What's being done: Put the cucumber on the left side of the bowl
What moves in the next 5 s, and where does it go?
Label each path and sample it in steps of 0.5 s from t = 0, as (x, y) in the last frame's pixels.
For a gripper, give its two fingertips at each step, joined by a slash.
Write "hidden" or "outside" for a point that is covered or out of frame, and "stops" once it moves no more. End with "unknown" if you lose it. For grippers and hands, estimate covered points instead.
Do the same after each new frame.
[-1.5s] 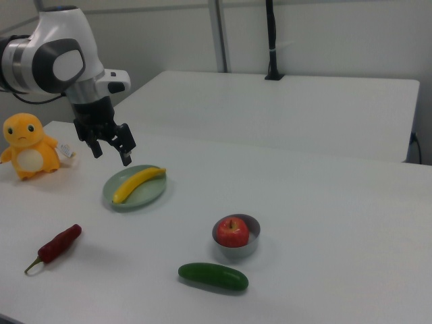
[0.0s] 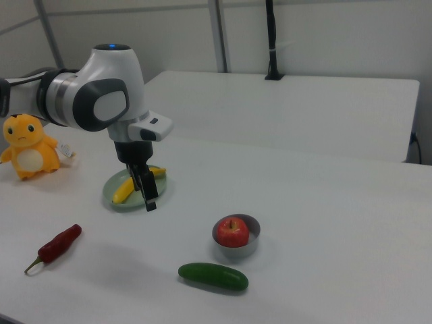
green cucumber: (213, 276) (213, 276) (213, 276) (213, 277) (213, 278) (212, 279) (211, 283) (206, 273) (196, 241) (186, 211) (190, 218)
black robot gripper: (138, 189)/(151, 209) (172, 212)/(182, 234) (200, 234)/(207, 257) (203, 249)/(209, 269) (205, 264)/(211, 281) (207, 276)/(212, 291) (206, 281)/(212, 295) (202, 271)/(210, 283) (192, 239)/(204, 248) (182, 209)/(198, 214) (184, 216)/(200, 221)

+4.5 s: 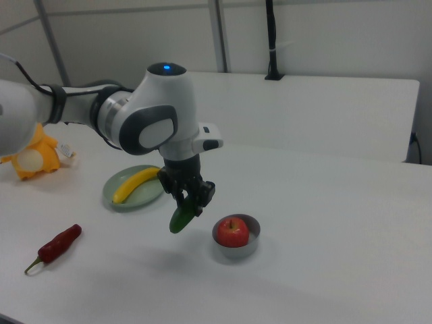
green cucumber: (186, 211) (190, 218) (193, 223) (193, 227) (194, 232) stops
black robot gripper: (182, 209)/(198, 214) (184, 216)/(200, 221) (182, 215)/(200, 221) (174, 205)/(196, 213) (166, 195)/(192, 205) (153, 185)/(182, 195) (137, 175)/(165, 183) (120, 166)/(149, 172) (114, 164)/(143, 170) (114, 165)/(143, 172) (112, 165)/(141, 173)

